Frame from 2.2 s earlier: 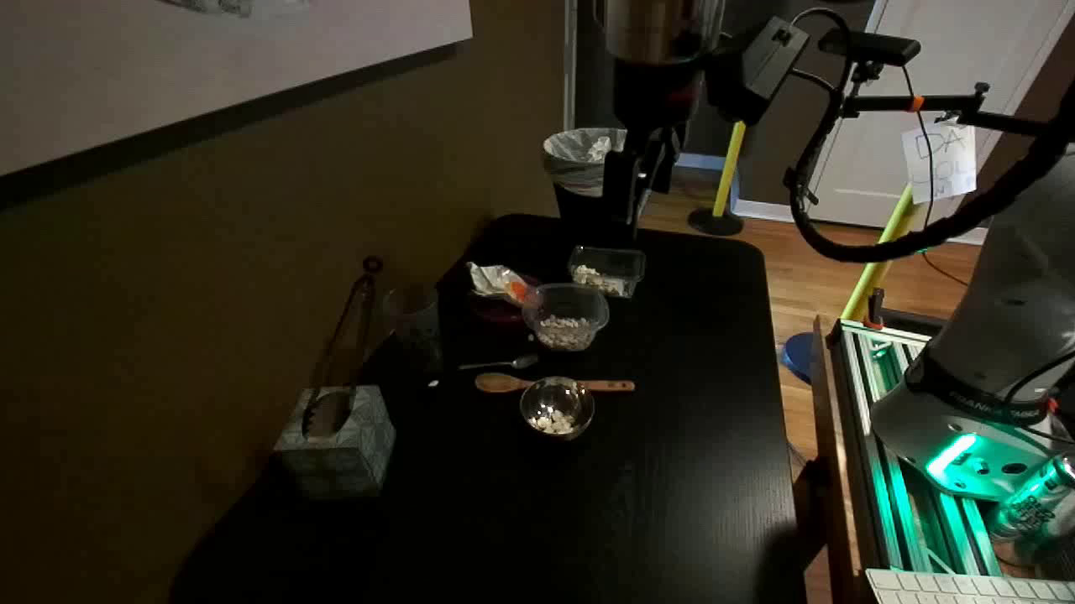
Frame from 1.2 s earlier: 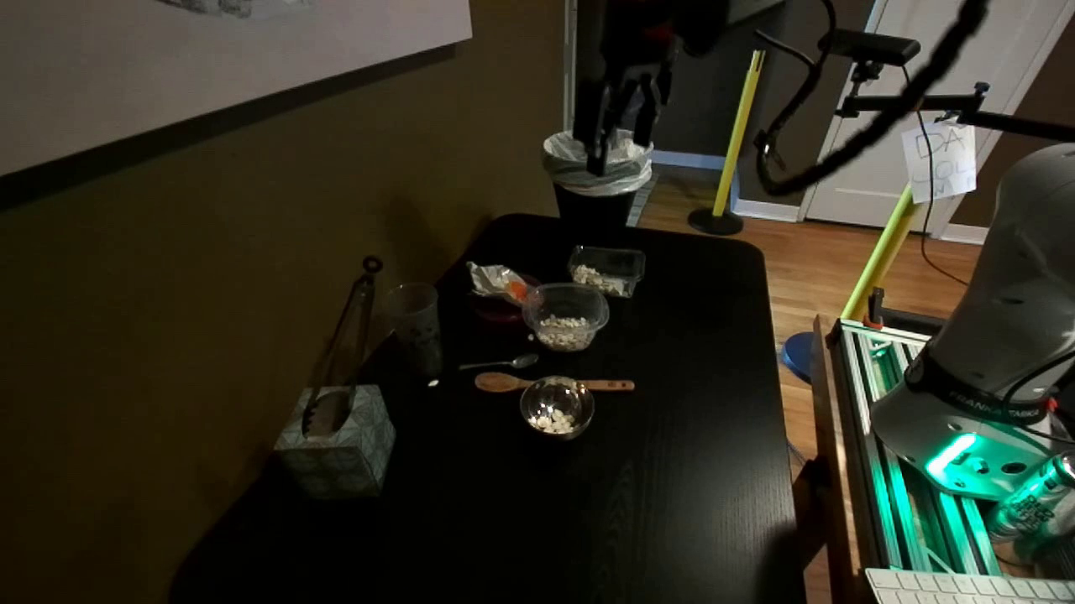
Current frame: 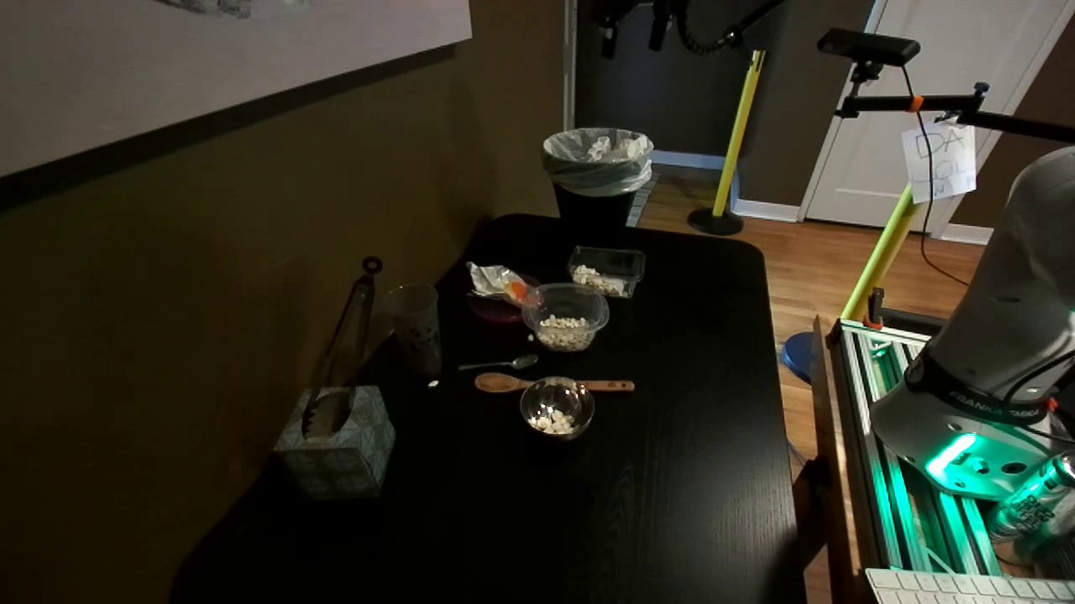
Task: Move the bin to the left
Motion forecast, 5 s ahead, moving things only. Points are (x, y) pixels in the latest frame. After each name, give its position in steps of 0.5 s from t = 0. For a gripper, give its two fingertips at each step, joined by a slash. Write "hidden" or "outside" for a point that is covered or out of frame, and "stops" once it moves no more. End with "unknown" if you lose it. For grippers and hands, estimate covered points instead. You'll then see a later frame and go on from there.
gripper: (654, 49)/(611, 57) (673, 51)/(641, 64) (666, 43)/(634, 56) (637, 82)/(612, 101) (631, 111)/(607, 131) (629, 109)/(605, 128) (590, 126)/(576, 146) (574, 145)/(569, 162) (585, 151)/(578, 168) (590, 170)/(582, 182) (583, 175)/(581, 178)

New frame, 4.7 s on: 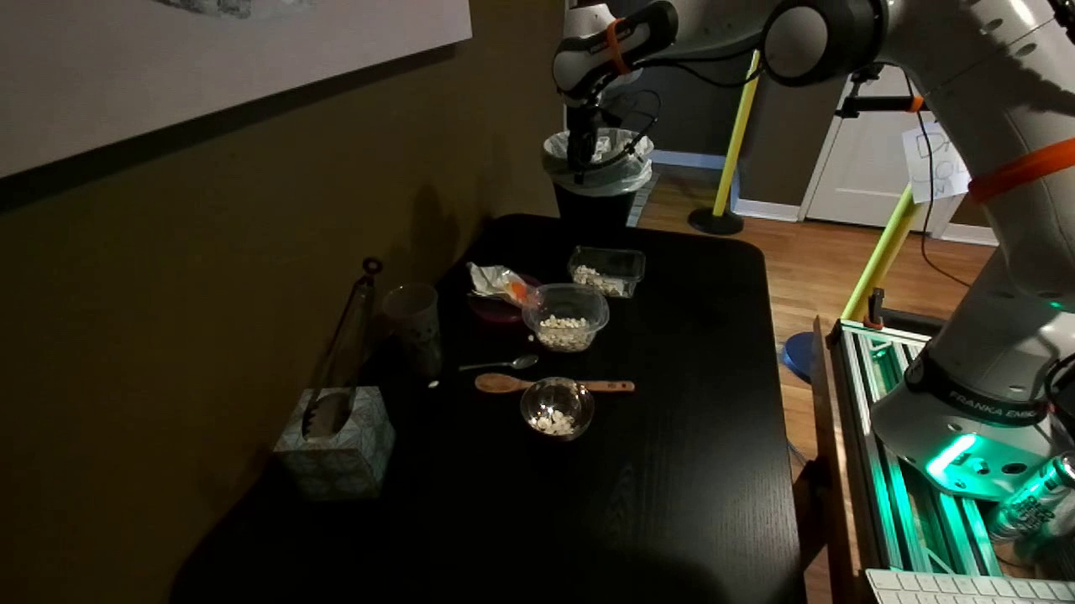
black trash bin with white liner: (596, 185) (598, 183) (601, 182) (606, 168) (606, 144) (619, 123) (646, 156) (681, 175) (675, 187) (659, 199) (656, 216)
gripper: (587, 173)/(581, 181) (581, 173)/(580, 174) (583, 170)/(582, 171) (592, 148)/(591, 150) (596, 132)/(595, 133) (630, 110)/(631, 112) (683, 136)/(684, 137) (740, 152)/(742, 154) (756, 158)/(759, 159) (736, 171)/(740, 172) (747, 182)/(751, 183)

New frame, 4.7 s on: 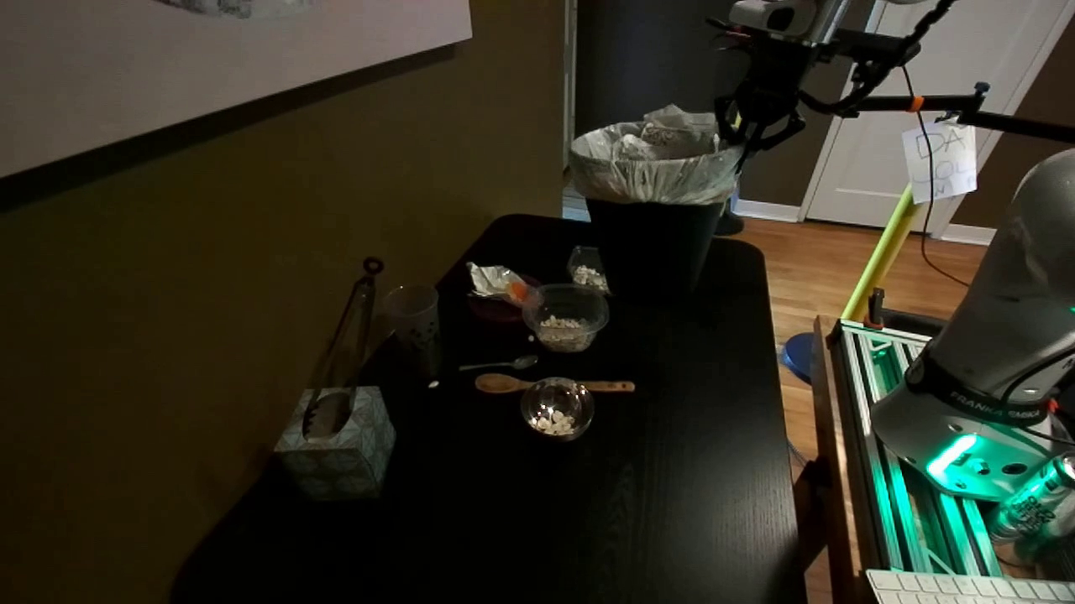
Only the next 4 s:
black trash bin with white liner: (653, 203) (657, 223) (658, 255) (632, 366) (570, 465) (510, 540) (464, 574) (447, 575) (447, 558)
gripper: (732, 170)/(735, 171) (754, 187)/(758, 187) (752, 202)/(756, 203) (740, 292)/(744, 292) (696, 388)/(701, 388) (636, 460)/(640, 459) (613, 520)/(618, 519) (579, 488)/(584, 487) (566, 490)/(590, 480)

